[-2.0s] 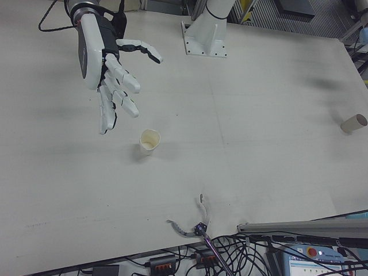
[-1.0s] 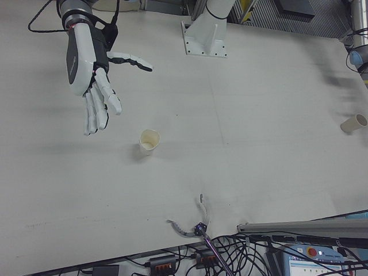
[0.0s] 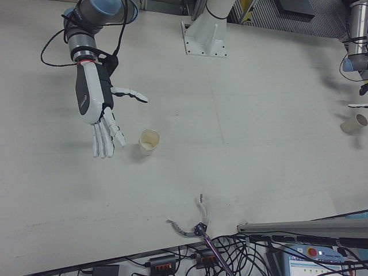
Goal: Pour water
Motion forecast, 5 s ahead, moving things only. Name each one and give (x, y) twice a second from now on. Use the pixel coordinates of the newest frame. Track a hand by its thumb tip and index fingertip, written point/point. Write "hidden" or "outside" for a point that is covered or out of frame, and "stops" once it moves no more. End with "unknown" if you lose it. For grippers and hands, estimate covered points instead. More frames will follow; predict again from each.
beige paper cup: (354, 123) (354, 123) (353, 123) (352, 123) (352, 123) (351, 121) (355, 119) (359, 118) (361, 115) (363, 113) (361, 112)
left robot hand: (147, 101)/(124, 145) (149, 102)/(127, 146) (150, 102)/(129, 146) (151, 103)/(131, 145) (153, 103)/(132, 145) (153, 103)/(133, 146) (154, 104)/(134, 147) (155, 104)/(135, 147) (157, 106)/(140, 148) (161, 108)/(146, 150) (159, 115)/(146, 155)
right robot hand: (348, 106)/(367, 132) (347, 105)/(367, 135) (345, 108)/(365, 136) (342, 111)/(363, 137) (340, 113)/(360, 137) (339, 114)/(353, 130) (343, 116)/(352, 126) (347, 118)/(354, 124) (350, 115)/(357, 120) (352, 111)/(360, 117) (350, 111)/(357, 116)

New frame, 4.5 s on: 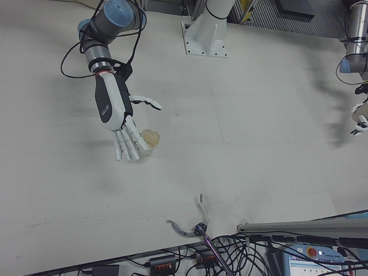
white paper cup: (149, 142) (149, 142) (149, 142) (150, 142) (151, 142) (153, 141) (159, 131) (170, 120) (181, 110) (200, 97) (221, 85)
beige paper cup: (363, 113) (361, 112) (359, 112) (358, 112) (357, 112) (357, 113) (354, 112) (304, 107) (255, 102) (241, 99) (232, 97)
left robot hand: (161, 109)/(146, 150) (159, 116)/(146, 155) (156, 123)/(145, 161) (156, 128)/(149, 163) (156, 130)/(155, 163) (158, 130)/(163, 161) (163, 120)/(179, 152) (173, 110)/(194, 139) (184, 100)/(209, 126) (204, 88)/(232, 105) (226, 74)/(257, 83)
right robot hand: (352, 111)/(360, 116) (349, 111)/(357, 116) (346, 111)/(353, 117) (345, 112)/(352, 117) (344, 112)/(352, 117) (343, 113)/(351, 118) (340, 112)/(348, 117) (292, 106)/(296, 111) (244, 99)/(244, 104) (230, 97)/(229, 102) (222, 96)/(221, 102)

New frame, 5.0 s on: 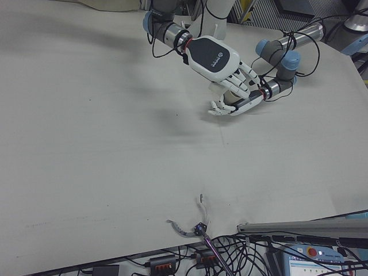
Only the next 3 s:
white paper cup: (223, 84) (226, 82) (228, 80) (220, 77) (212, 73) (197, 66) (184, 59)
beige paper cup: (232, 97) (231, 95) (232, 94) (254, 103) (276, 112) (316, 121) (352, 128)
left robot hand: (227, 74)/(258, 82) (229, 72)/(261, 81) (231, 71)/(264, 79) (224, 65)/(260, 77) (218, 59)/(257, 75) (203, 51)/(235, 73) (189, 45)/(213, 71)
right robot hand: (222, 95)/(220, 102) (220, 94)/(218, 100) (221, 93)/(219, 100) (242, 101)/(242, 108) (263, 109)/(264, 116) (302, 119)/(307, 126) (337, 128)/(344, 135)

